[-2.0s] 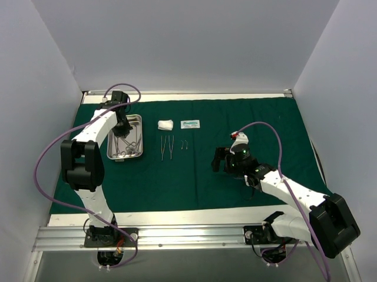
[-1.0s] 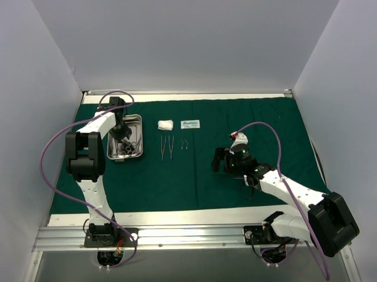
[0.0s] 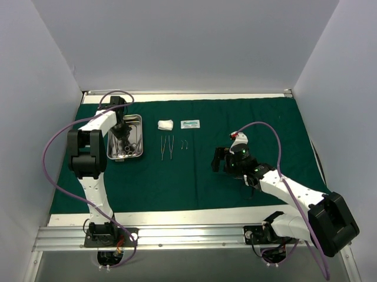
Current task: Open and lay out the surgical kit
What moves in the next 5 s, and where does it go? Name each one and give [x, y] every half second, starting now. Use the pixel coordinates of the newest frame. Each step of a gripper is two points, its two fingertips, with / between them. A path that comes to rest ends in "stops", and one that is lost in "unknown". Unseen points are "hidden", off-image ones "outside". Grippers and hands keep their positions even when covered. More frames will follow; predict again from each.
small steel scissors: [127, 145] [127, 144] [127, 144] [127, 144] [133, 142] [134, 141] [134, 141] [134, 141] [134, 141] [134, 140] [139, 135]
left gripper: [123, 141]/[127, 139] [123, 139]/[127, 137] [122, 138]/[127, 136] [122, 144]/[129, 142] [128, 139]/[133, 138] [125, 136]/[133, 134] [127, 140]/[135, 138] [129, 142]/[136, 140] [131, 141]/[134, 139] [131, 140]/[134, 139] [136, 138]/[140, 137]

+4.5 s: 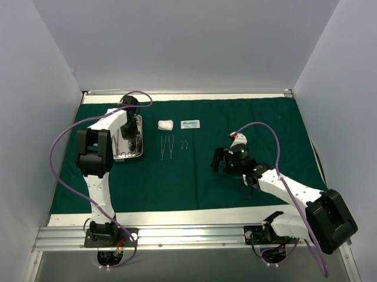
small steel scissors: [134, 140] [140, 135] [145, 129] [165, 131] [195, 143] [202, 149] stops
left gripper: [131, 140]/[134, 139] [137, 138]/[140, 137] [142, 135]/[146, 135] [162, 139]/[165, 139] [192, 151]/[196, 151] [200, 157]/[203, 157] [200, 157]/[204, 157] [200, 158]/[204, 158] [170, 146]/[179, 145] [128, 144]/[139, 142] [115, 148]/[126, 145]
right gripper: [214, 172]/[226, 173] [215, 170]/[227, 171] [216, 168]/[228, 170] [220, 166]/[232, 169] [226, 165]/[238, 168] [228, 167]/[240, 170] [228, 168]/[240, 170] [229, 168]/[240, 171] [227, 168]/[239, 171] [222, 166]/[234, 169] [218, 164]/[231, 165]

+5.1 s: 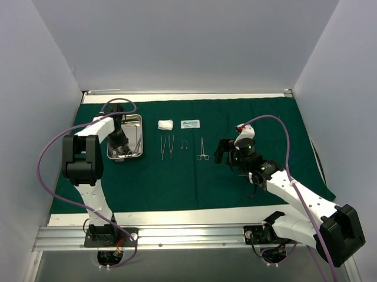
steel needle holder: [118, 147] [123, 143] [127, 139] [126, 137] [125, 135] [125, 135] [126, 137] [127, 137] [127, 137] [127, 136] [126, 132]
left gripper: [115, 149]/[125, 146] [120, 144]/[127, 142] [124, 140]/[128, 139] [124, 138]/[128, 137] [123, 136]/[127, 135] [122, 136]/[127, 135] [121, 137]/[129, 135] [121, 139]/[129, 137] [123, 141]/[129, 139] [124, 139]/[128, 138] [123, 136]/[127, 134]

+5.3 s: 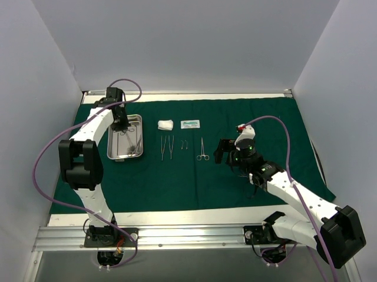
steel needle holder: [125, 126] [128, 137] [128, 137] [128, 137] [128, 137] [128, 137] [129, 137] [130, 137] [128, 129] [138, 126] [185, 131]
left gripper: [121, 130]/[125, 129] [118, 132]/[126, 130] [120, 137]/[128, 135] [122, 138]/[128, 136] [123, 137]/[127, 136] [124, 137]/[128, 136] [125, 137]/[129, 135] [126, 136]/[130, 135] [122, 129]/[125, 128] [133, 128]/[136, 125] [180, 132]/[183, 130]

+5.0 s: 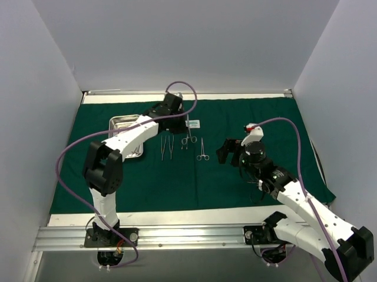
steel needle holder: [188, 131] [211, 141] [215, 144] [216, 146] [216, 148] stops
left gripper: [184, 133]/[187, 130] [207, 142]/[211, 140] [211, 145]/[215, 143] [213, 147]/[216, 145] [214, 149]/[217, 147] [214, 150]/[218, 148] [214, 150]/[218, 148] [214, 150]/[218, 148] [205, 147]/[212, 144] [181, 136]/[189, 133] [159, 132]/[168, 129]
right gripper: [221, 163]/[234, 166] [227, 166]/[240, 170] [228, 167]/[241, 171] [228, 168]/[241, 171] [227, 169]/[240, 172] [227, 169]/[240, 172] [227, 169]/[240, 172] [227, 169]/[240, 172] [227, 169]/[240, 172] [225, 165]/[238, 168] [222, 162]/[235, 165]

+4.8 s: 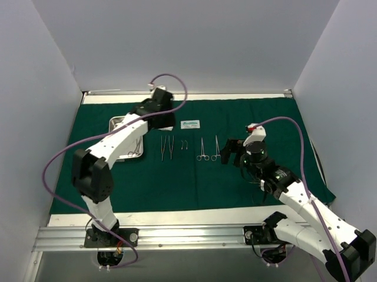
steel ring-handled clamp: [137, 147] [137, 147] [137, 147] [134, 147] [131, 146] [126, 146] [122, 147] [122, 146] [123, 146] [123, 144] [124, 141]
left gripper: [165, 129]/[174, 126] [146, 137]/[155, 135] [131, 145]/[140, 143] [130, 145]/[137, 144] [130, 145]/[135, 144] [124, 143]/[130, 141] [118, 141]/[126, 139] [118, 142]/[125, 140] [120, 143]/[124, 142] [120, 142]/[125, 140] [121, 139]/[125, 138]
right gripper: [224, 163]/[236, 166] [220, 160]/[232, 162] [216, 158]/[229, 160] [216, 158]/[228, 160] [215, 157]/[227, 159] stops

